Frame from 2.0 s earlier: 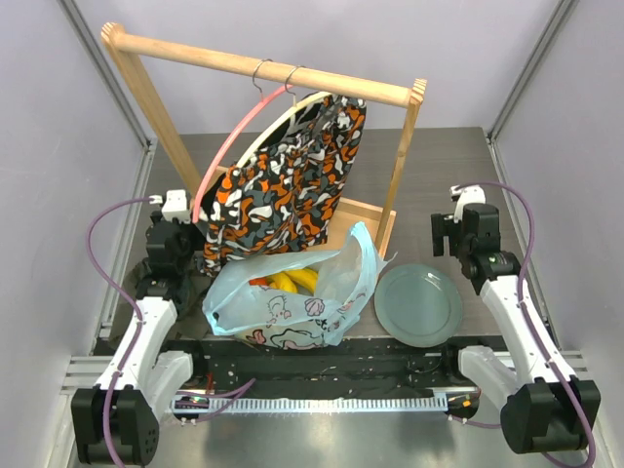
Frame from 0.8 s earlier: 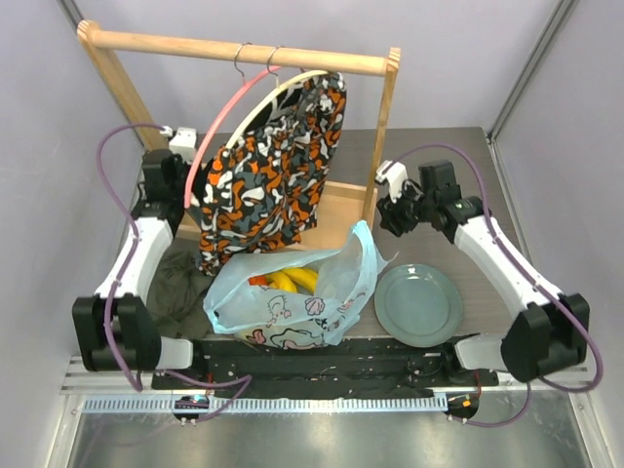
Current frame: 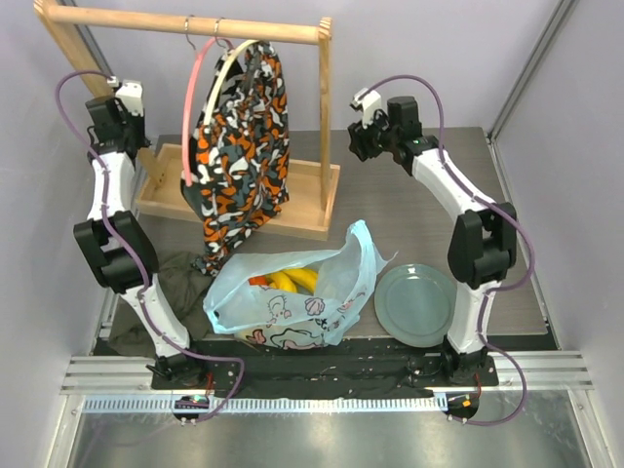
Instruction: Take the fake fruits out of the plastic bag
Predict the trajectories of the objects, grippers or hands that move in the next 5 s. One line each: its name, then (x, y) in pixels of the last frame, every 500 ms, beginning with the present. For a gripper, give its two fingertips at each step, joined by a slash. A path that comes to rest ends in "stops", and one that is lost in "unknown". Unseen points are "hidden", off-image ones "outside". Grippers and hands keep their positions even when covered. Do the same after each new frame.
wooden clothes rack: (210, 127) (206, 127) (207, 113) (209, 100) stops
orange camouflage garment: (241, 151) (235, 151) (235, 140) (238, 127) stops
pink hanger: (197, 96) (191, 94) (192, 80) (199, 65) (203, 62) stops
cream hanger: (223, 73) (219, 72) (221, 54) (221, 38) stops
olive green cloth: (164, 302) (164, 302) (164, 302) (164, 302) (164, 302) (164, 302) (158, 239) (148, 235) stops
light blue plastic bag: (295, 292) (295, 292) (295, 292) (295, 292) (295, 292) (295, 292) (295, 292) (295, 292) (297, 290) (309, 276) (369, 214)
robot's left gripper: (137, 132)/(137, 133) (131, 147)/(132, 147) (109, 128)/(109, 128) (108, 121)/(108, 121) (131, 184)/(131, 184) (172, 327)/(172, 327) (156, 229)/(159, 229) (163, 202)/(189, 222) (213, 244)/(232, 271) (217, 244)/(235, 268) (251, 222)/(266, 244)
robot's right gripper: (349, 148)/(361, 138) (352, 185)/(355, 180) (313, 163)/(315, 158) (309, 140)/(312, 135) (329, 150)/(335, 142) (348, 191)/(364, 172) (355, 185)/(375, 165) (358, 197)/(381, 172) (355, 246)/(369, 228) (373, 193)/(373, 193) (442, 120)/(442, 120)

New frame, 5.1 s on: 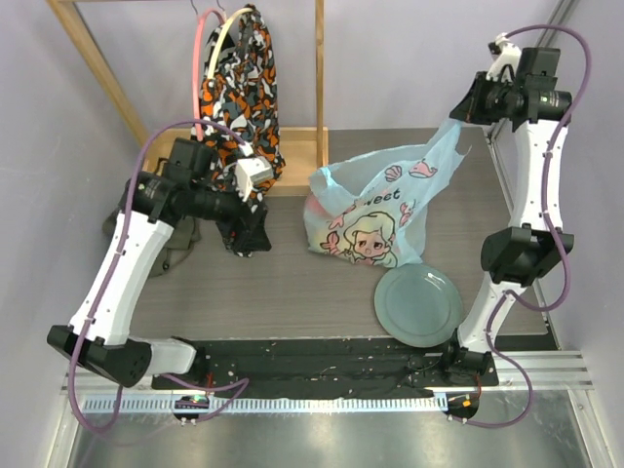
light blue plastic bag: (379, 203) (428, 176) (433, 176) (434, 176) (434, 176) (434, 176) (434, 176) (434, 176) (434, 176) (432, 174) (424, 165)
grey-green plate: (418, 305) (418, 305) (418, 305) (409, 304) (372, 290) (346, 275) stops
robot's left gripper: (257, 224)/(272, 247) (300, 239)/(322, 252) (367, 279)/(381, 283) (389, 281)/(390, 281) (329, 263)/(330, 263) (297, 267)/(318, 266) (331, 121)/(355, 130) (378, 142)/(402, 148) (393, 131)/(416, 138) (404, 136)/(407, 137) (369, 126)/(370, 126)
robot's right gripper: (451, 115)/(451, 115) (498, 97)/(519, 100) (504, 126)/(553, 123) (494, 133)/(541, 125) (475, 144)/(517, 135) (463, 143)/(504, 137) (478, 137)/(515, 143) (472, 132)/(508, 140) (482, 144)/(519, 155) (495, 135)/(531, 148) (482, 107)/(482, 107)

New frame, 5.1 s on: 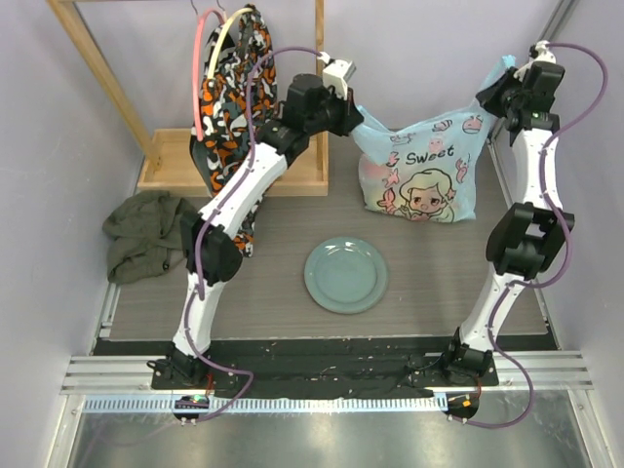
light blue plastic bag: (423, 163) (396, 175) (384, 208) (383, 207) (377, 213) (372, 217) (375, 207) (377, 200) (388, 211) (387, 205) (389, 202)
yellow banana bunch: hidden hidden (398, 209) (396, 208) (392, 211) (391, 213) (392, 206) (390, 198) (393, 207) (392, 201) (398, 200)
robot's left gripper: (363, 118)/(363, 118) (314, 195)/(314, 196) (319, 196)/(319, 196) (320, 201)/(320, 202) (315, 213)/(315, 213) (309, 216)/(309, 216) (311, 212)/(313, 214) (315, 208)/(315, 208) (323, 228)/(323, 228) (328, 231)/(328, 231) (334, 226)/(334, 226)
robot's right gripper: (479, 96)/(479, 96) (447, 197)/(448, 197) (450, 204)/(481, 193) (421, 182)/(430, 176) (387, 221)/(394, 217) (395, 229)/(404, 225) (377, 208)/(393, 200) (394, 206)/(411, 198) (408, 218)/(424, 210) (397, 211)/(415, 203) (404, 195)/(408, 194)

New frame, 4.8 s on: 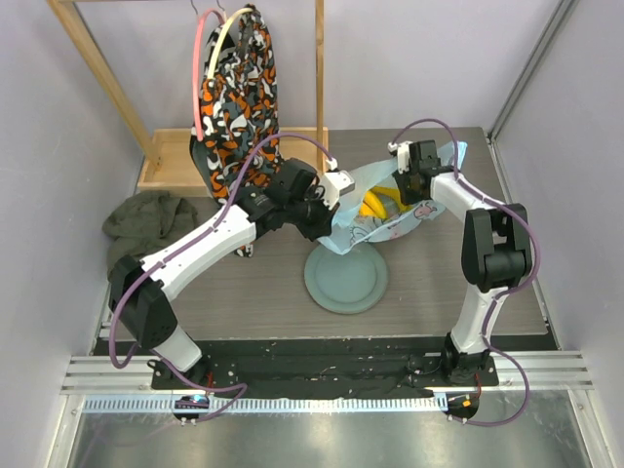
light blue plastic bag: (386, 202) (392, 202) (411, 190) (428, 183) (422, 211) (430, 205) (433, 203) (428, 192) (432, 194) stops
yellow banana bunch: (392, 198) (406, 203) hidden (443, 191) (434, 207) (436, 207) (438, 207) (436, 189) (429, 170) (365, 202) (347, 243)
yellow banana bunch: (372, 205) hidden hidden (420, 190) (413, 205) (413, 202) (415, 202) (419, 193) stops
yellow oval fake fruit: hidden hidden hidden hidden (396, 206) (397, 206) (398, 206) (407, 198) (400, 202) stops
robot's left gripper: (330, 232)/(330, 232) (341, 188)/(342, 189) (350, 160)/(350, 160) (367, 144)/(367, 144) (361, 233)/(361, 233) (367, 219)/(368, 220) (366, 218)/(367, 219) (367, 213)/(368, 215) (357, 183)/(374, 212) (254, 132)/(283, 162) (205, 151)/(239, 176)
robot's right gripper: (404, 200)/(409, 198) (415, 199)/(418, 198) (457, 188)/(457, 188) (435, 207)/(443, 208) (435, 221)/(452, 224) (424, 200)/(442, 193) (426, 213)/(441, 201) (428, 192)/(430, 190) (424, 162)/(426, 160) (359, 193)/(360, 192) (311, 268)/(312, 265)

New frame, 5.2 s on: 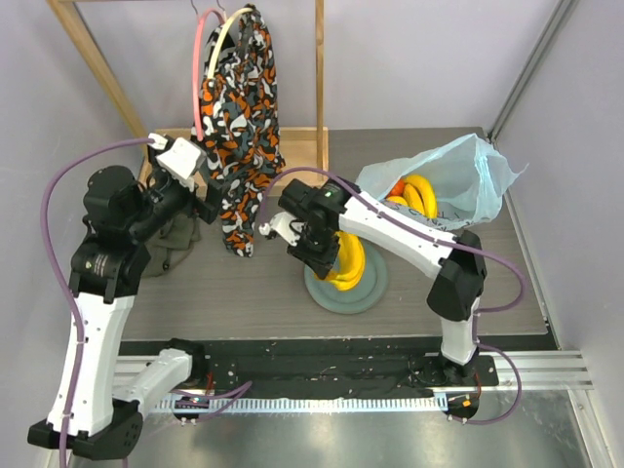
light blue plastic bag: (433, 188) (433, 188) (433, 188) (433, 188) (433, 188) (433, 188) (433, 188) (433, 188) (431, 192) (430, 206) (424, 204)
yellow banana bunch: (347, 261) (370, 267) (362, 258) (363, 248) (360, 250) (358, 259) stops
yellow banana bunch: (420, 197) (420, 197) (420, 197) (420, 197) (420, 197) (420, 197) hidden hidden hidden (416, 214) (413, 209)
yellow oval fake fruit: (398, 204) (398, 204) (398, 204) (398, 204) (398, 204) (398, 204) hidden hidden hidden (398, 216) (394, 216)
robot's left gripper: (195, 159)/(230, 184) (190, 168)/(225, 191) (194, 170)/(228, 192) (196, 168)/(230, 188) (197, 166)/(230, 186) (198, 166)/(231, 185) (212, 159)/(242, 176) (327, 198)/(345, 214) (369, 212)/(380, 218) (359, 223)/(360, 223) (362, 229)/(362, 229)
robot's right gripper: (323, 274)/(324, 272) (349, 281)/(350, 278) (354, 288)/(354, 285) (368, 277)/(367, 274) (361, 279)/(360, 277) (374, 295)/(356, 270) (347, 270)/(343, 231) (392, 203)/(406, 192) (400, 224)/(416, 218) (414, 208)/(436, 201) (415, 211)/(434, 203)

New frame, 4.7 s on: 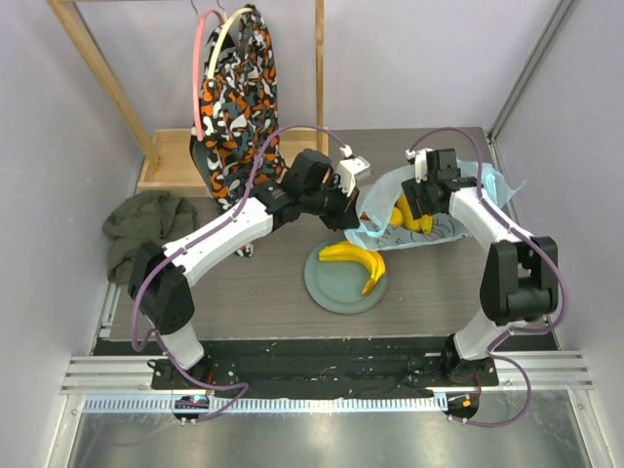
light blue plastic bag: (429, 206) (419, 202) (417, 200) (417, 213) (421, 213) (427, 213) stops
yellow banana bunch: (414, 212) (412, 207) (427, 196) (409, 216) (333, 264) (323, 267) (333, 274) (334, 273) (333, 270) stops
red-orange fake fruit: (368, 215) hidden (378, 190) (384, 204) (382, 204) hidden hidden hidden hidden hidden hidden
yellow oval fake fruit: (395, 216) (394, 215) (406, 215) (408, 218) hidden hidden hidden (407, 215) stops
robot's left gripper: (359, 225)/(360, 225) (367, 230)/(367, 230) (374, 194)/(388, 211) (318, 140)/(343, 170) (242, 129)/(273, 151) (209, 142)/(242, 161) (214, 148)/(245, 165) (221, 149)/(251, 165) (227, 148)/(255, 162) (229, 148)/(257, 162) (232, 148)/(259, 160)
robot's right gripper: (416, 213)/(438, 205) (419, 205)/(425, 202) (440, 201)/(447, 195) (436, 218)/(442, 209) (346, 262)/(347, 253) (332, 265)/(337, 259) (345, 278)/(350, 273) (346, 269)/(352, 263) (340, 277)/(343, 270) (344, 267)/(344, 259) (345, 265)/(344, 246)

